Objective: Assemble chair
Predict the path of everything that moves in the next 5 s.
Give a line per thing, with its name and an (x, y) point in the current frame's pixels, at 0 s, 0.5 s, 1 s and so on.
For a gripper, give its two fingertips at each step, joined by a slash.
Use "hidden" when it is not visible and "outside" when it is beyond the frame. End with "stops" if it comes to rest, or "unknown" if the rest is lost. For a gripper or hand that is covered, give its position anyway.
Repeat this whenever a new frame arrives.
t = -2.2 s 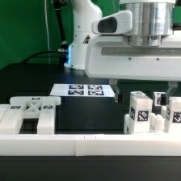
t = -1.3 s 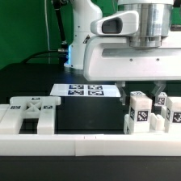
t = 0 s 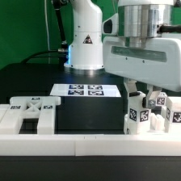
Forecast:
gripper: (136, 102)/(147, 106) (135, 101)/(149, 107) (126, 101)/(158, 107) (122, 103)/(158, 105) (122, 105)/(156, 104) (126, 106)/(151, 104) (131, 105)/(147, 105) (132, 104)/(148, 106) (135, 103)/(148, 107) (135, 102)/(149, 107) (126, 102)/(158, 108)

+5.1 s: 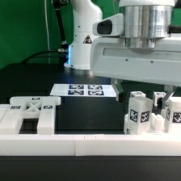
white chair leg: (140, 117) (140, 117) (139, 117) (139, 117) (136, 116) (133, 114) stops
white chair leg: (175, 117) (175, 117) (175, 117) (175, 117) (173, 118) (170, 117) (170, 117) stops
white chair seat: (153, 129) (153, 129) (153, 129) (152, 129) (151, 128) (150, 127) stops
gripper: (125, 102)/(159, 108) (123, 104)/(159, 106) (121, 106)/(155, 104) (127, 106)/(148, 104) (128, 105)/(145, 105) (126, 102)/(141, 104) (115, 101)/(148, 104) (115, 92)/(150, 94) (115, 95)/(150, 97) (111, 106)/(144, 109) (111, 119)/(142, 122)

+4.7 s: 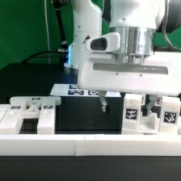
white chair leg: (132, 114) (131, 114) (131, 114) (130, 112) (121, 87) (118, 85) (114, 93) (111, 101) (103, 110) (96, 118) (94, 117)
white chair leg: (170, 117) (169, 116) (168, 115) (167, 114) (159, 89) (155, 86) (151, 94) (146, 101) (135, 112) (125, 122) (124, 121)
white chair seat: (149, 127) (148, 127) (146, 127) (145, 125) (136, 102) (133, 99) (129, 99) (125, 99) (120, 100) (116, 102) (114, 101)
gripper: (110, 112)/(143, 114) (111, 122)/(142, 126) (118, 124)/(134, 126) (116, 121)/(132, 123) (107, 97)/(124, 98) (104, 96)/(120, 97) (102, 90)/(118, 92) (101, 88)/(116, 90) (95, 85)/(109, 87) (87, 86)/(114, 91) (81, 87)/(110, 92)

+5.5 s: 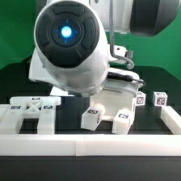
gripper: (74, 84)/(103, 89) (72, 87)/(103, 92) (68, 95)/(100, 98) (57, 96)/(90, 97) (40, 99)/(73, 97) (32, 101)/(65, 100) (27, 111)/(60, 110) (21, 112)/(55, 113) (30, 116)/(63, 115) (30, 116)/(63, 115) (30, 121)/(63, 119)

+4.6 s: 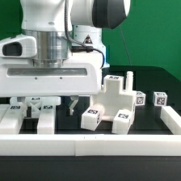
white chair back: (31, 115) (31, 115) (31, 115) (31, 115) (33, 115) (33, 113) (35, 106) (36, 97) (38, 89) (47, 64) (49, 65)
gripper: (31, 116)/(64, 115) (29, 122)/(61, 121) (31, 127)/(63, 125) (33, 127)/(64, 125) (42, 126)/(56, 126) (42, 125)/(56, 124) (44, 108)/(59, 108) (44, 104)/(59, 104) (42, 96)/(56, 97) (51, 73)/(66, 74) (55, 72)/(68, 73)

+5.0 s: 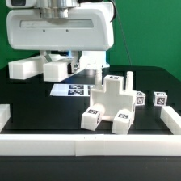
white chair leg: (92, 117) (92, 117) (92, 117) (92, 117) (92, 117) (92, 117) (92, 117) (89, 117) (87, 117) (84, 118) (82, 118)
white chair leg: (122, 121) (122, 121) (122, 121) (122, 121) (122, 121) (122, 121) (121, 121) (118, 121) (116, 121) (113, 121) (112, 122)
white chair seat: (113, 100) (113, 100) (113, 100) (113, 100) (113, 100) (113, 100) (112, 100) (109, 100) (107, 100) (104, 100) (101, 101)
white chair back: (49, 65) (82, 53) (102, 55) (105, 57) (106, 61) (117, 63) (116, 64) (111, 66) (108, 70) (105, 75) (102, 77)
gripper: (55, 72)/(68, 73) (84, 59)/(97, 59) (105, 60)/(119, 61) (113, 63)/(127, 63) (114, 66)/(128, 66) (121, 69)/(135, 70) (121, 69)/(135, 69) (117, 72)/(131, 72) (115, 79)/(128, 79) (112, 82)/(126, 83) (110, 84)/(124, 85)

